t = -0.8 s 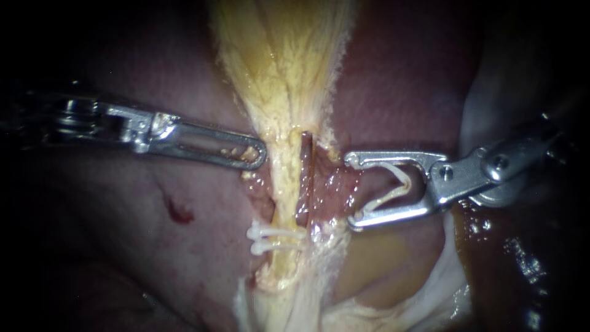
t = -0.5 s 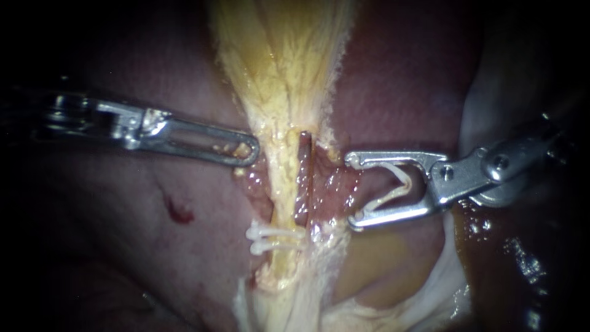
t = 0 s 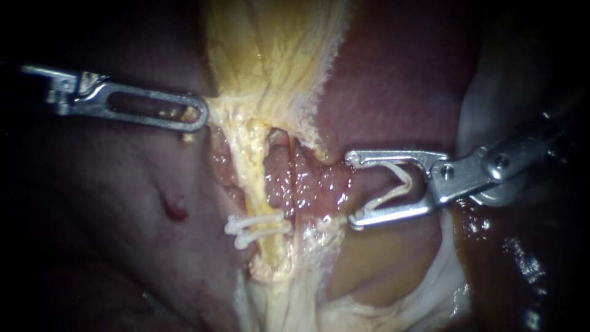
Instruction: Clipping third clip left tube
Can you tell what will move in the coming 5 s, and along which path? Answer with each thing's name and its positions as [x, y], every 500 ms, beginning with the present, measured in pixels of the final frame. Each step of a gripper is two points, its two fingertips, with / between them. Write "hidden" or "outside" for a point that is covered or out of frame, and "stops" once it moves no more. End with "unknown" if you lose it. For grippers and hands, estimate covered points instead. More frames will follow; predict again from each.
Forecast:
white surgical clip: [383, 187] [343, 195] [328, 193] [315, 193] [291, 200] [261, 212] [250, 221] [248, 215] [250, 192] [252, 183] [254, 180]
left gripper: [206, 114]/[200, 124] [209, 115]/[203, 125] [211, 116]/[205, 126] [213, 117]/[206, 127] [213, 117]/[207, 127] [215, 117]/[209, 127] stops
right gripper: [348, 158]/[351, 222] [310, 165]/[312, 229] [297, 168]/[299, 223] [287, 170]/[288, 219] [265, 175]/[263, 229] [231, 191]/[231, 244] [215, 205]/[221, 254] [212, 200]/[223, 246] [214, 177]/[224, 220] [216, 168]/[224, 210] [218, 163]/[224, 205]

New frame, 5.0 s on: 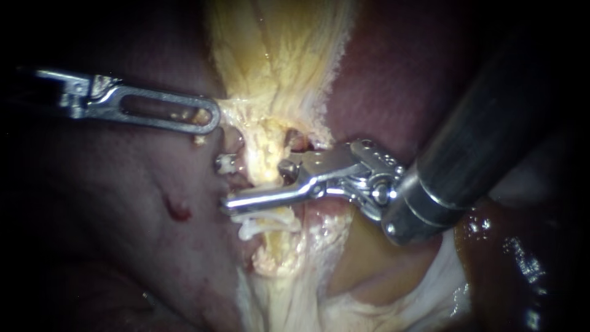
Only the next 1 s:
right gripper: [218, 163]/[224, 205] [223, 166]/[226, 196] [228, 169]/[229, 187]

